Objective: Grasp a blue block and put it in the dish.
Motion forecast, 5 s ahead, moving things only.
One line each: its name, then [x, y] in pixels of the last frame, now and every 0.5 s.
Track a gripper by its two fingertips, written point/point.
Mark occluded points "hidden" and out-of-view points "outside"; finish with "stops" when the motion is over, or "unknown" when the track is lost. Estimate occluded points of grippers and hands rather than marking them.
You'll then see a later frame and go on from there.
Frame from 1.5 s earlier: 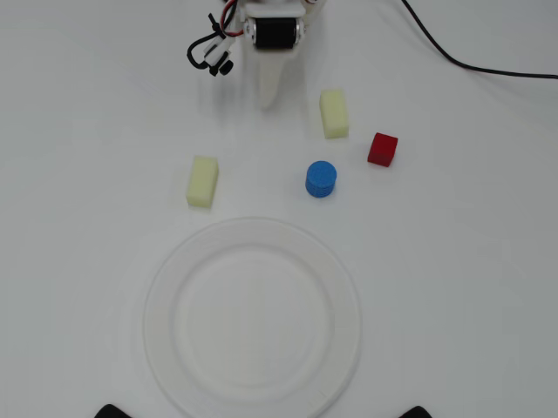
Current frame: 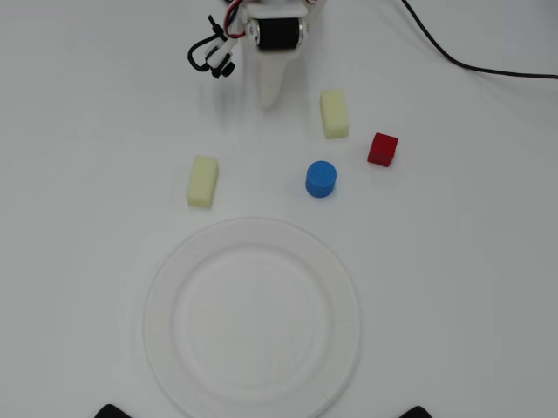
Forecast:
blue cylindrical block: [321, 179] [321, 179] [321, 179] [321, 179] [319, 176] [312, 170] [283, 176] [263, 198] [250, 230] [248, 276] [248, 281]
gripper: [268, 92]/[268, 92] [290, 69]/[291, 73] [312, 97]/[330, 159] [316, 134]/[331, 198] [317, 150]/[327, 193] [316, 152]/[319, 163] [283, 162]/[288, 167] [261, 220]/[265, 226] [251, 250]/[253, 260] [242, 228]/[249, 274] [249, 142]/[256, 210]

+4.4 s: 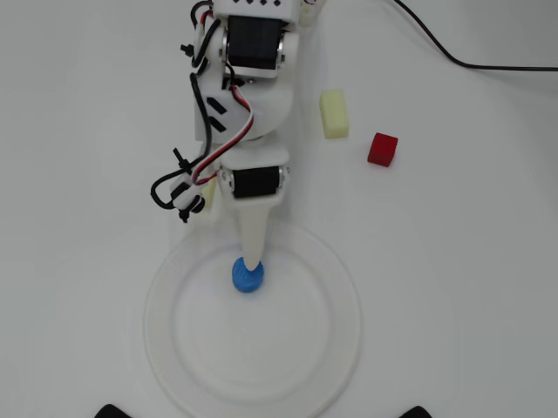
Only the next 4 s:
gripper: [245, 234]/[251, 270] [247, 164]/[255, 234] [258, 100]/[263, 153] [258, 112]/[261, 141] [262, 99]/[262, 100] [251, 97]/[251, 97] [273, 100]/[273, 100] [270, 100]/[270, 100] [269, 100]/[269, 100]

